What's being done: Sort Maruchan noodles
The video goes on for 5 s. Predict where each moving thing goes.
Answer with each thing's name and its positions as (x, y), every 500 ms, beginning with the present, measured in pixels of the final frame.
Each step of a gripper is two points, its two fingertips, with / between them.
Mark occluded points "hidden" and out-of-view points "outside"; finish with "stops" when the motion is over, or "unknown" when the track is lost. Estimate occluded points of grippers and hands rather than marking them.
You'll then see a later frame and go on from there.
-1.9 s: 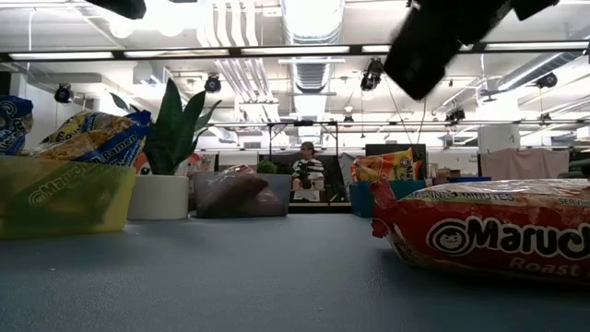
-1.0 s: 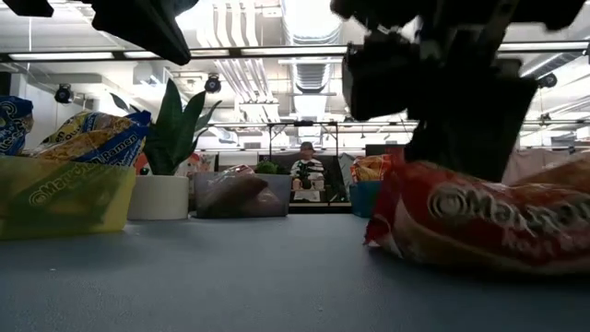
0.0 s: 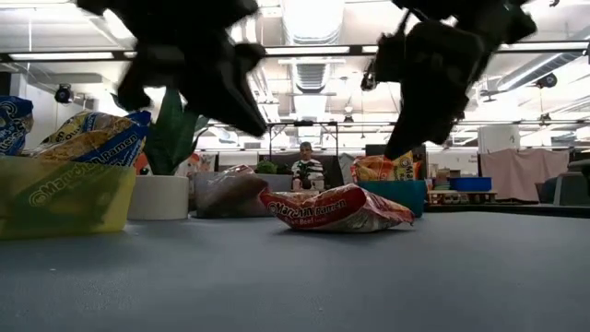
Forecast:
red Maruchan ramen packet: (336, 208) (334, 210) (333, 211) (332, 211) (326, 205) (321, 199) (320, 200) (320, 201) (313, 160) (306, 119) (293, 110)
robot's left gripper: (260, 127)/(260, 127) (299, 198)/(299, 198) (291, 210)/(291, 210) (288, 213)/(288, 213) (285, 217)/(285, 217) (287, 215)/(287, 215) (289, 214)/(289, 214) (288, 201)/(288, 201) (282, 132)/(282, 132) (247, 36)/(247, 36) (225, 39)/(225, 39)
robot's right gripper: (391, 159)/(391, 159) (396, 178)/(397, 179) (384, 173)/(393, 185) (374, 174)/(396, 201) (327, 170)/(340, 210) (318, 161)/(325, 191) (319, 170)/(325, 190) (323, 182)/(325, 189) (323, 162)/(325, 169) (312, 96)/(314, 101) (295, 83)/(298, 84)

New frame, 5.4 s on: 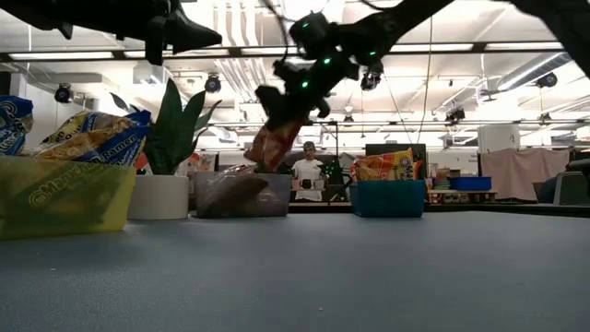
red Maruchan ramen packet: (276, 143) (269, 170) (268, 184) stops
robot's left gripper: (221, 40)/(221, 40) (219, 34)/(219, 34) (219, 35)/(219, 35) (219, 36)/(219, 36) (219, 38)/(219, 38) (219, 37)/(219, 37) (219, 38)/(219, 38) (190, 39)/(190, 39) (172, 54)/(172, 54) (146, 47)/(146, 47) (148, 68)/(148, 68)
robot's right gripper: (272, 125)/(276, 125) (266, 156)/(269, 155) (266, 172)/(268, 170) (262, 164)/(272, 160) (263, 152)/(267, 151) (259, 169)/(259, 169) (262, 163)/(267, 162) (271, 134)/(280, 134) (315, 108)/(319, 110) (376, 92)/(378, 95) (418, 78)/(416, 83)

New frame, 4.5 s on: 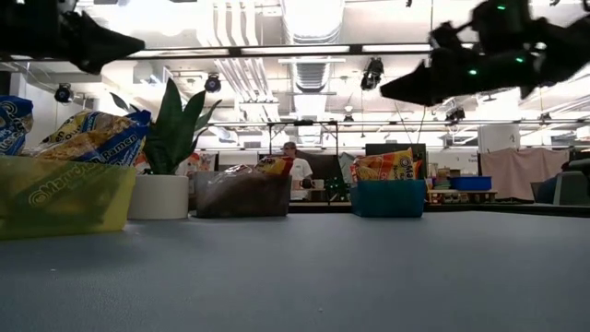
robot's left gripper: (146, 47)/(146, 47) (148, 68)/(148, 68) (141, 47)/(141, 47) stops
robot's right gripper: (376, 92)/(378, 95) (418, 78)/(416, 83) (450, 36)/(440, 44) (470, 9)/(462, 17) (474, 9)/(465, 17) (454, 85)/(450, 89) (452, 108)/(450, 110) (450, 112)/(449, 114) (449, 116)/(448, 117) stops

